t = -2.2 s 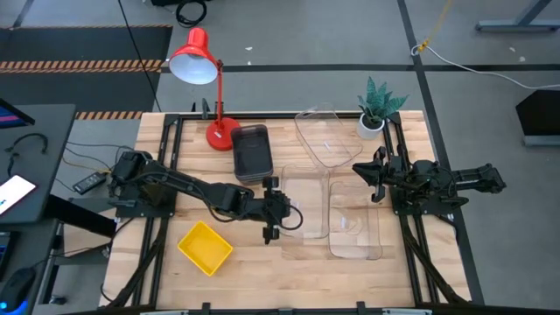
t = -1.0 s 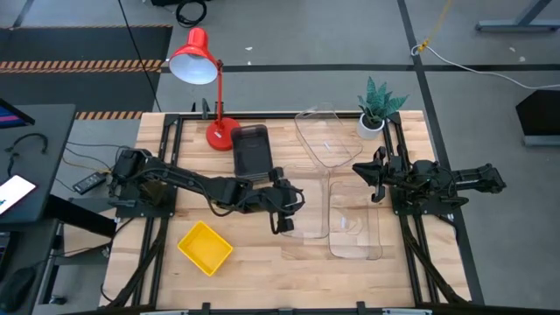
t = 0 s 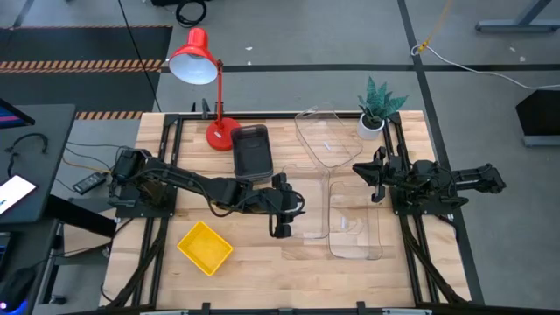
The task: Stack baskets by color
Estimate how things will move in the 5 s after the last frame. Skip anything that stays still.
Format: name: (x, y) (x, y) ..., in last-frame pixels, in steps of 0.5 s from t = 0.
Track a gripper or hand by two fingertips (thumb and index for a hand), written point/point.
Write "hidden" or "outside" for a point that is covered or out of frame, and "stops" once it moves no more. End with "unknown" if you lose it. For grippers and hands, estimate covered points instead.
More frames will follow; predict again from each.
robot's left gripper: (304, 201)/(305, 211) (303, 192)/(304, 202) (299, 190)/(300, 199) (301, 189)/(303, 199) (301, 189)/(303, 199) (301, 189)/(303, 199) (301, 189)/(303, 199) (305, 188)/(307, 198) (306, 180)/(308, 190) (290, 200)/(290, 210) (277, 205)/(276, 217)

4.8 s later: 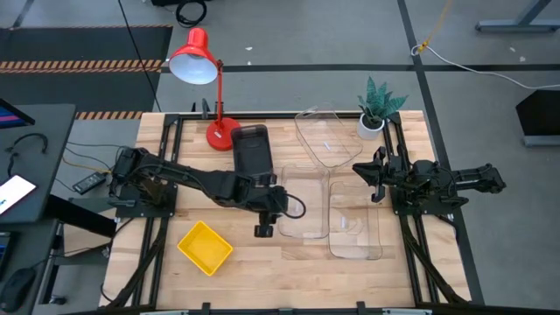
robot's left gripper: (282, 204)/(282, 215) (280, 212)/(278, 224) (307, 228)/(308, 241) (332, 244)/(331, 257) (323, 240)/(320, 252) (304, 238)/(301, 246) (297, 240)/(295, 247) (299, 231)/(296, 238) (294, 227)/(292, 234) stops
robot's right gripper: (352, 167)/(352, 164) (352, 167)/(352, 164) (352, 167)/(353, 164) (352, 167)/(353, 164) (352, 167)/(353, 164) (359, 163)/(359, 160) (372, 180)/(370, 178) (347, 204)/(346, 204) (351, 229)/(351, 229) (357, 255)/(357, 255) (358, 264)/(358, 264)

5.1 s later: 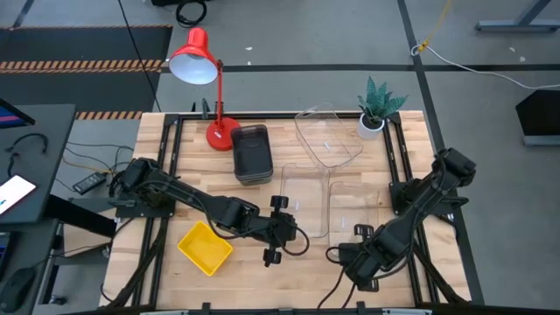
clear plastic basket: (304, 200) (304, 200) (304, 200) (304, 200) (304, 200) (304, 200) (304, 200) (302, 199) (311, 200) (316, 202) (319, 203)
clear plastic basket: (354, 220) (354, 216) (354, 215) (354, 214) (354, 210) (348, 200) (336, 184) (315, 183) (315, 191) (318, 197) (320, 202)
robot's left gripper: (296, 226)/(295, 234) (293, 226)/(292, 234) (292, 226)/(291, 234) (290, 226)/(289, 234) (289, 226)/(289, 234) (281, 226)/(281, 234) (281, 228)/(280, 236) (269, 225)/(268, 234) stops
robot's right gripper: (358, 264)/(358, 263) (362, 265)/(362, 258) (356, 254)/(356, 246) (361, 257)/(361, 250) (357, 249)/(358, 247) (373, 241)/(372, 240) (349, 229)/(349, 229) (316, 229)/(316, 229) (319, 234)/(319, 234) (325, 242)/(326, 240) (333, 226)/(332, 217)

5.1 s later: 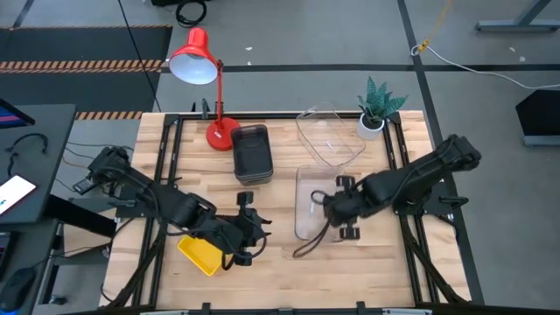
clear plastic basket: (330, 136) (330, 136) (330, 136) (328, 135) (326, 134) (330, 120) (335, 118) (336, 129) (336, 162) (331, 189) (329, 209)
robot's left gripper: (271, 224)/(271, 233) (280, 217)/(280, 225) (281, 228)/(281, 237) (279, 228)/(279, 236) (278, 232)/(278, 240) (277, 232)/(278, 240) (277, 232)/(277, 240) (272, 227)/(273, 235) (272, 220)/(273, 229) stops
robot's right gripper: (336, 216)/(336, 208) (350, 177)/(349, 171) (351, 162)/(350, 153) (352, 160)/(350, 153) (346, 161)/(346, 160) (344, 150)/(344, 150) (341, 141)/(341, 141) (335, 174)/(335, 174) (334, 214)/(334, 214) (335, 233)/(335, 233) (335, 251)/(335, 250)

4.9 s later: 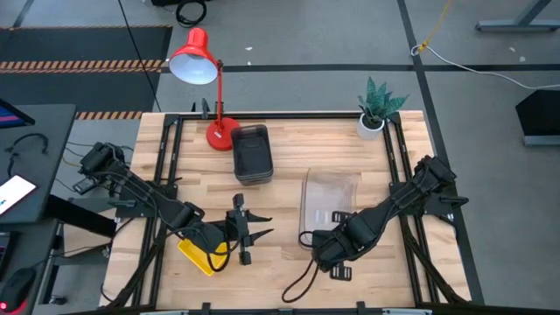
robot's left gripper: (272, 220)/(273, 229) (272, 220)/(274, 229) (272, 221)/(273, 230) (272, 222)/(273, 231) (270, 219)/(270, 228) (272, 227)/(272, 236) (258, 220)/(257, 229) (236, 199)/(236, 207) (215, 178)/(216, 186) (209, 179)/(209, 180) (213, 185)/(213, 187)
robot's right gripper: (335, 251)/(335, 251) (332, 251)/(331, 244) (319, 233)/(318, 221) (316, 221)/(316, 211) (325, 210)/(324, 199) (330, 204)/(330, 193) (337, 198)/(337, 188) (343, 184)/(344, 173) (347, 177)/(348, 167) (351, 172)/(351, 163) (351, 165)/(353, 157)

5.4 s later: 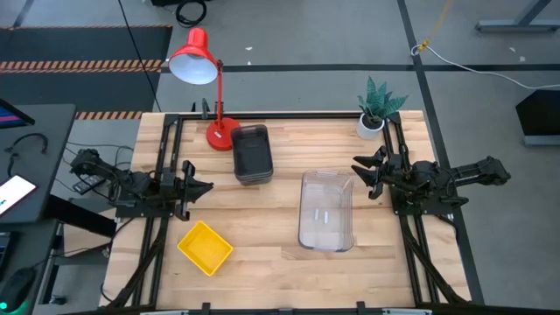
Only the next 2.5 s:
human hand: outside (0, 303)/(3, 288) (0, 288)/(12, 275) stops

